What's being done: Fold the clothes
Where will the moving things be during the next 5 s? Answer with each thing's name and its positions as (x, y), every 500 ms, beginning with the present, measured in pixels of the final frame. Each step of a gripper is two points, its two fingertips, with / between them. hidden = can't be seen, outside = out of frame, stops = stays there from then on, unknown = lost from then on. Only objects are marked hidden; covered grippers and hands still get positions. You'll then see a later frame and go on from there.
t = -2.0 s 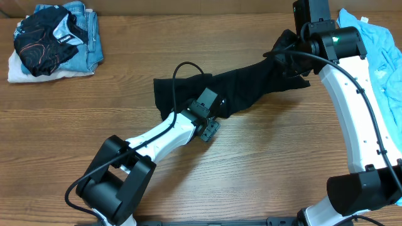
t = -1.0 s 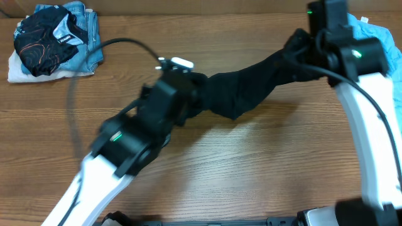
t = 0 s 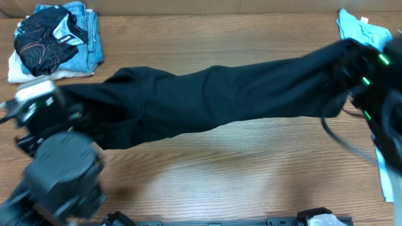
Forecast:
black t-shirt: (204, 98) (210, 75) (192, 97) (173, 119) (173, 119) (173, 119) (173, 119) (173, 119) (171, 118) (167, 116) (165, 115)
robot's left gripper: (51, 89)/(52, 89) (63, 75)/(63, 75) (63, 87)/(63, 87) (70, 80)/(104, 69) (75, 107)/(111, 95) (85, 139)/(116, 120) (90, 163)/(111, 138) (95, 167)/(112, 142) (105, 153)/(105, 153) (82, 124)/(82, 124) (60, 89)/(60, 88)
robot's right gripper: (349, 53)/(349, 54) (325, 58)/(325, 58) (333, 51)/(335, 54) (292, 51)/(304, 61) (284, 57)/(313, 78) (282, 79)/(314, 99) (260, 86)/(294, 101) (259, 85)/(293, 101) (258, 85)/(292, 100) (258, 84)/(291, 99) (247, 96)/(279, 108)

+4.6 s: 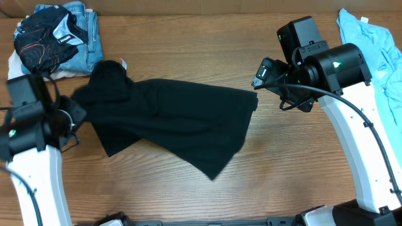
black t-shirt: (166, 116) (165, 115) (163, 114) (161, 113) stops
robot's left gripper: (74, 116)/(74, 116) (61, 84)/(61, 83) (66, 81)/(66, 81) (67, 84)/(67, 84) (69, 88)/(69, 87) (70, 89)/(70, 89) (71, 89)/(71, 88) (72, 87)/(72, 86) (72, 87)/(72, 86) (72, 86)/(73, 86) (76, 84)/(76, 84)
robot's right gripper: (258, 84)/(291, 99) (238, 102)/(270, 112) (184, 161)/(217, 150) (176, 167)/(200, 146) (180, 180)/(198, 156) (176, 188)/(189, 161) (180, 184)/(192, 156) (179, 183)/(190, 157) (179, 176)/(188, 154) (184, 164)/(188, 156) (197, 140)/(197, 140)

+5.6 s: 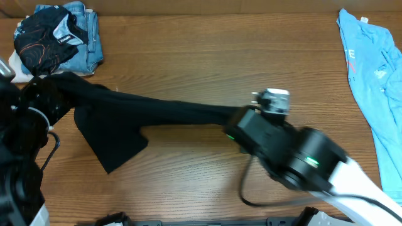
black t-shirt: (141, 116) (163, 111) (185, 106) (192, 91) (175, 88) (172, 90) (192, 88) (201, 88) stops
robot's left gripper: (50, 84)/(50, 83) (22, 94)/(22, 94) (21, 50)/(21, 50) (43, 42)/(44, 42) (22, 61)/(22, 61) (5, 58)/(6, 58) (88, 11)/(92, 8) (96, 38)/(127, 23) (81, 68)/(119, 52) (108, 113)/(145, 100) (144, 150)/(174, 135)
robot's right gripper: (263, 128)/(263, 128) (313, 113)/(313, 113) (342, 92)/(342, 92) (338, 76)/(339, 76) (309, 65)/(309, 65) (328, 44)/(328, 44) (286, 10)/(292, 14) (290, 27)/(323, 41) (299, 50)/(335, 68) (305, 55)/(341, 74) (340, 62)/(369, 87)

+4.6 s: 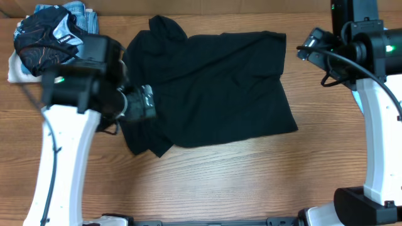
black t-shirt: (201, 89) (201, 89) (201, 89) (201, 89) (201, 89) (201, 89) (201, 89) (201, 92) (209, 97) (213, 101) (218, 105)
robot's left gripper: (117, 121)/(153, 109) (148, 158)/(175, 141) (142, 166)/(163, 147) (146, 162)/(164, 145) (154, 152)/(154, 152) (154, 152)/(154, 152) (154, 153)/(154, 153) (149, 166)/(149, 166) (138, 173)/(138, 173) (137, 181)/(137, 181) (140, 189)/(140, 189)
robot's right gripper: (309, 54)/(345, 73) (335, 68)/(363, 92) (327, 73)/(354, 96) (327, 74)/(354, 97) (317, 89)/(339, 109) (294, 117)/(311, 134) (282, 124)/(297, 141) (292, 138)/(292, 138) (311, 141)/(311, 141) (317, 149)/(317, 150) (321, 154)/(321, 154)

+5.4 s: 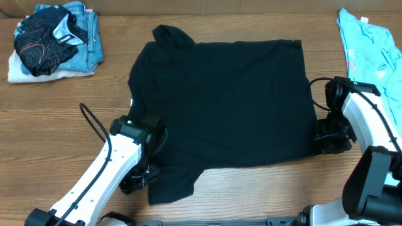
robot's left gripper: (129, 193)/(142, 186) (129, 180)/(160, 165) (147, 95)/(180, 86) (164, 43)/(189, 28) (178, 47)/(195, 31) (174, 44)/(188, 27) (174, 49)/(187, 32) (178, 43)/(183, 36) (176, 46)/(184, 36) (176, 35)/(186, 22) (175, 39)/(184, 26)
robot's right gripper: (323, 152)/(325, 155) (311, 130)/(330, 155) (302, 78)/(322, 99) (293, 76)/(314, 95) (277, 87)/(299, 103) stops

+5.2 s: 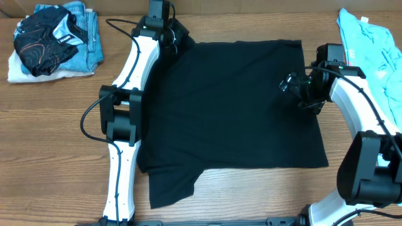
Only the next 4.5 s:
robot's left gripper: (176, 44)/(185, 31) (177, 41)/(184, 31) (175, 43)/(181, 34) (174, 42)/(180, 34) (174, 42)/(180, 34) (174, 42)/(180, 34) (173, 46)/(180, 38) (174, 42)/(178, 37) stops

